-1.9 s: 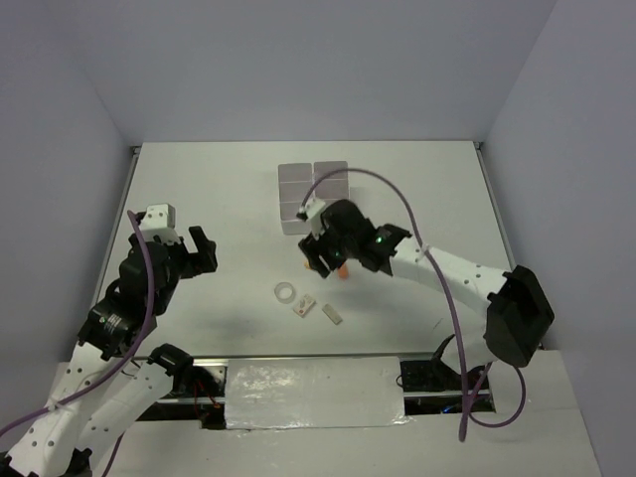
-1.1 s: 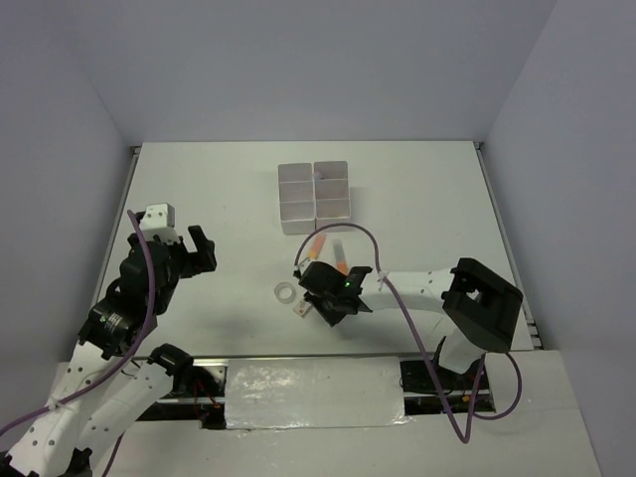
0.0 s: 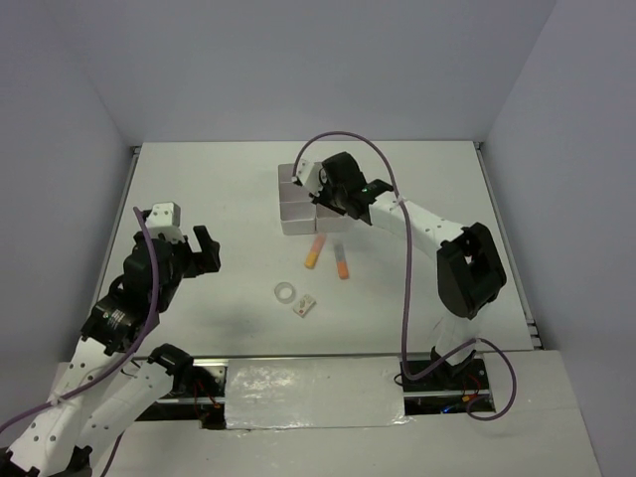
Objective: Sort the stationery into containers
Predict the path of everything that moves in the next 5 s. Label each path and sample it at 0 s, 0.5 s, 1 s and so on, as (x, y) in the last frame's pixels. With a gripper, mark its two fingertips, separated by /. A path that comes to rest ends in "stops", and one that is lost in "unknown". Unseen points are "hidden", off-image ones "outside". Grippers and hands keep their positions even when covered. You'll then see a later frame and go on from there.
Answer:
orange highlighter with pink cap: (315, 250) (315, 250) (315, 250) (315, 250) (315, 250) (315, 250) (314, 252) hidden (284, 154) (287, 143) (293, 137)
robot's left gripper: (180, 246)/(218, 242) (180, 246)/(218, 242) (187, 246)/(224, 244) (282, 237)/(315, 242) (301, 249)/(327, 257) (301, 250)/(322, 257) (310, 253)/(319, 256) (292, 244)/(303, 248) (270, 178)/(282, 179) (283, 147)/(295, 149) (289, 145)/(299, 146)
robot's right gripper: (334, 201)/(336, 196) (328, 217)/(339, 190) (338, 198)/(369, 178) (372, 217)/(409, 211) (372, 233)/(406, 222) (367, 240)/(399, 226) (366, 241)/(398, 226) (367, 241)/(399, 226) (364, 239)/(396, 223) (359, 243)/(390, 226) (361, 244)/(391, 226)

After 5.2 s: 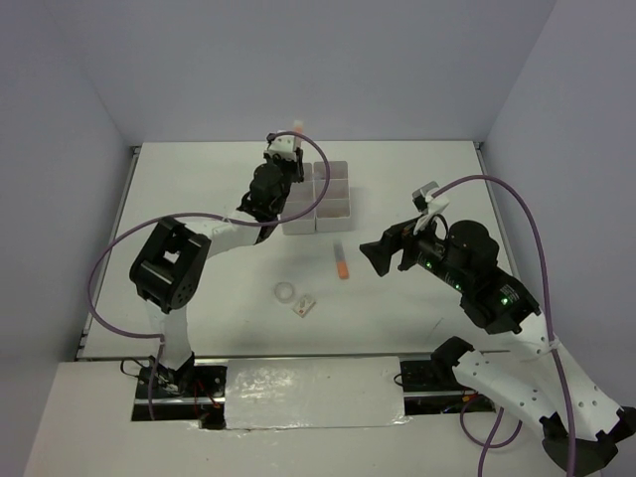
orange highlighter with pink cap: (296, 140) (295, 146) (293, 148) (293, 154) (293, 172) (290, 184) (289, 186) (289, 186) (289, 186) (291, 185) (284, 179)
robot's left gripper: (291, 148)/(301, 150) (289, 155)/(299, 156) (287, 154)/(297, 156) (284, 156)/(299, 158) (281, 161)/(299, 164) (280, 163)/(297, 165) (273, 150)/(298, 151) (281, 160)/(301, 160) (281, 175)/(300, 177) (287, 176)/(301, 177) (284, 173)/(294, 174)
robot's right gripper: (360, 244)/(390, 226) (359, 244)/(390, 226) (358, 245)/(387, 227) (357, 247)/(386, 228) (356, 247)/(385, 228) (355, 248)/(384, 228) (354, 249)/(383, 229) (353, 249)/(382, 230) stops

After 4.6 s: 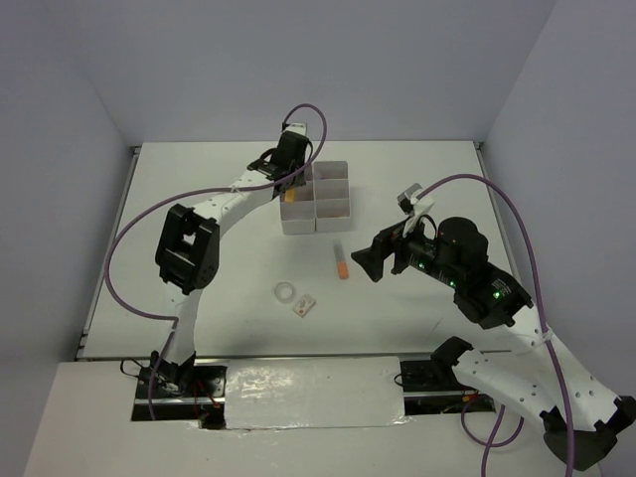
orange highlighter with pink cap: (291, 185) (282, 178) (286, 160) (291, 153) (299, 161) (301, 173) (300, 176) (300, 177) (300, 177) (300, 177) hidden
orange highlighter with grey cap: (341, 259) (341, 259) (341, 259) (341, 259) (341, 259) (341, 259) (341, 259) (341, 259) (340, 260) (328, 257) (308, 195)
robot's left gripper: (289, 176)/(298, 176) (281, 167)/(292, 167) (283, 151)/(294, 152) (290, 139)/(301, 140) (287, 144)/(299, 145) (278, 150)/(308, 154) (328, 192)/(365, 190) (328, 243)/(359, 241) (325, 249)/(344, 247) (324, 259)/(333, 258) (291, 160)/(302, 158)
robot's right gripper: (351, 252)/(379, 231) (350, 253)/(377, 232) (347, 255)/(374, 234) (342, 261)/(367, 238) (339, 264)/(365, 240) (341, 261)/(368, 238) (372, 235)/(408, 224) stops

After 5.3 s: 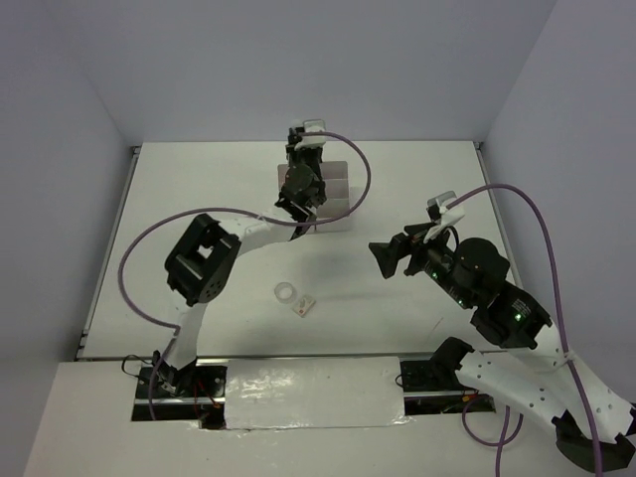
orange highlighter with grey cap: (298, 136) (288, 140) (287, 144) (286, 149) (287, 160) (289, 171) (289, 175) (289, 175) (289, 175) (289, 175) hidden
robot's left gripper: (291, 130)/(301, 128) (275, 129)/(285, 127) (277, 134)/(286, 132) (279, 138)/(288, 137) (266, 155)/(297, 150) (254, 148)/(291, 141) (254, 267)/(288, 270) (264, 279)/(295, 282) (273, 288)/(295, 291) (282, 236)/(303, 237) (288, 158)/(307, 157)
robot's right gripper: (368, 241)/(402, 226) (363, 242)/(397, 227) (360, 244)/(393, 228) (359, 245)/(392, 228) (359, 246)/(391, 229) (359, 243)/(393, 228) (353, 248)/(385, 231) stops

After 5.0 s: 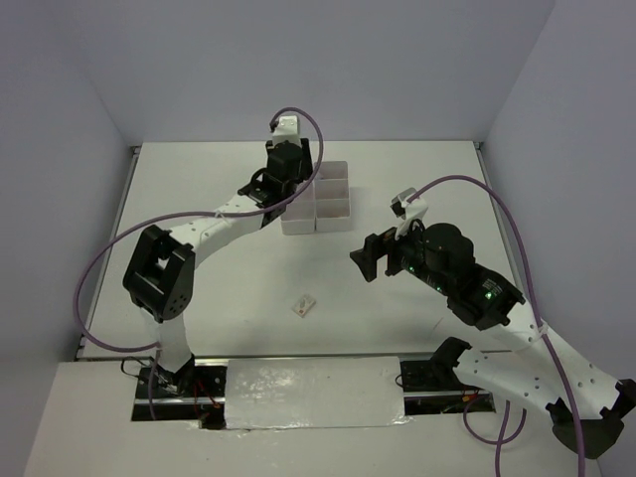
robot's left gripper: (288, 158)/(307, 157) (286, 182)/(305, 182) (290, 181)/(309, 181) (285, 182)/(313, 181) (283, 186)/(314, 186) (290, 271)/(318, 284) (297, 304)/(318, 317) (304, 301)/(312, 305) (289, 236)/(299, 242) (301, 190)/(307, 200) (297, 202)/(301, 212)
robot's right gripper: (350, 252)/(381, 234) (350, 252)/(380, 234) (348, 254)/(378, 235) (346, 256)/(376, 236) (347, 257)/(376, 237) (347, 257)/(377, 237) (351, 255)/(381, 235) (353, 253)/(383, 234) (390, 237)/(424, 222) (378, 241)/(411, 225) (375, 244)/(408, 226)

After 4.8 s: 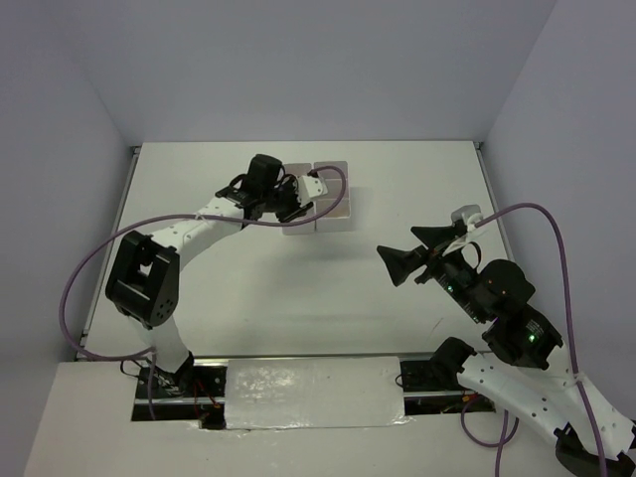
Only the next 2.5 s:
robot's left gripper: (301, 202)/(305, 213) (297, 200)/(301, 210) (291, 190)/(303, 214) (287, 186)/(303, 212) (200, 179)/(239, 176) (134, 249)/(174, 235)
robot's right gripper: (376, 244)/(409, 226) (371, 245)/(403, 227) (369, 248)/(400, 228) (368, 249)/(399, 228) (386, 236)/(423, 226) (440, 230)/(482, 231)

